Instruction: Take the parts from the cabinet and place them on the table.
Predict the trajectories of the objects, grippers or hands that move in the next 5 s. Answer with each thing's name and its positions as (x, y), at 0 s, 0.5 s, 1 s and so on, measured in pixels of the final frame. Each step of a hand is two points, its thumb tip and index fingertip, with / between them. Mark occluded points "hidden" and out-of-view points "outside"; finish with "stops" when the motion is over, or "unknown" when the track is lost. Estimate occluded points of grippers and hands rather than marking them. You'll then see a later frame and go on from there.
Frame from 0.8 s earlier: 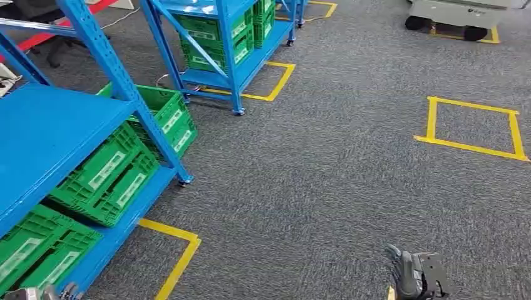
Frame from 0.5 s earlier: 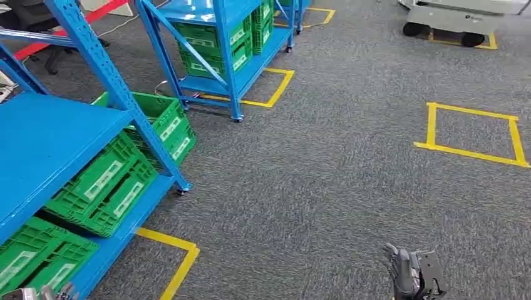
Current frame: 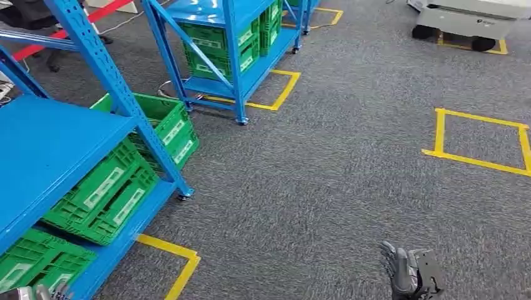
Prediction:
left robot hand: (41, 287)/(65, 283) (44, 284)/(69, 283) (42, 283)/(66, 281) (45, 283)/(71, 281) (40, 282)/(66, 278) (43, 282)/(72, 275) (41, 282)/(67, 278) (43, 282)/(67, 277) (49, 280)/(68, 278) (58, 280)/(68, 280) (62, 279)/(71, 283)

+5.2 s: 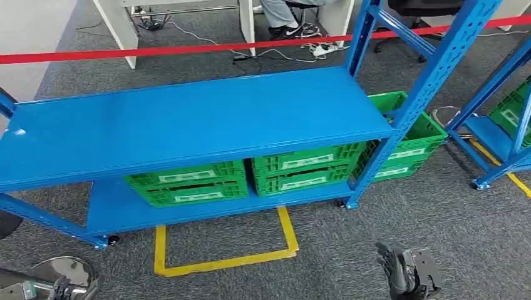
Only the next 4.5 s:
left robot hand: (63, 278)/(72, 285) (64, 280)/(76, 286) (60, 286)/(71, 294) (61, 285)/(70, 292) (53, 285)/(68, 288) (46, 284)/(66, 285) (41, 284)/(64, 283) outside outside outside
right robot hand: (392, 254)/(377, 244) (393, 254)/(377, 244) (392, 253)/(376, 244) (392, 253)/(376, 244) (392, 252)/(374, 244) (391, 252)/(373, 244) (390, 255)/(371, 248) (388, 273)/(370, 268) (386, 290)/(369, 288) (385, 299)/(368, 299)

